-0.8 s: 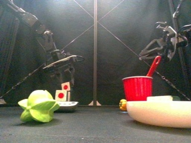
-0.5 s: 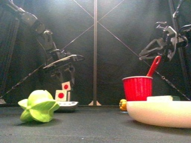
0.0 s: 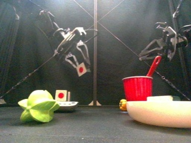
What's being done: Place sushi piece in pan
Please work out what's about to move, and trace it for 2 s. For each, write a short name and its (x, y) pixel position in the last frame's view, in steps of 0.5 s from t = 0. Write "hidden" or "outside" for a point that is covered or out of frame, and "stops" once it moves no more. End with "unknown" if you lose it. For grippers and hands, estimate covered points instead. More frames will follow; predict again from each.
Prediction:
sushi piece with red centre: (83, 70) (113, 54) (142, 68) (140, 96) hidden
sushi piece with green wrap: (163, 103) (163, 103) (163, 103) (166, 102) (179, 102)
robot's left gripper: (80, 62) (106, 41) (133, 53) (133, 63) (132, 63)

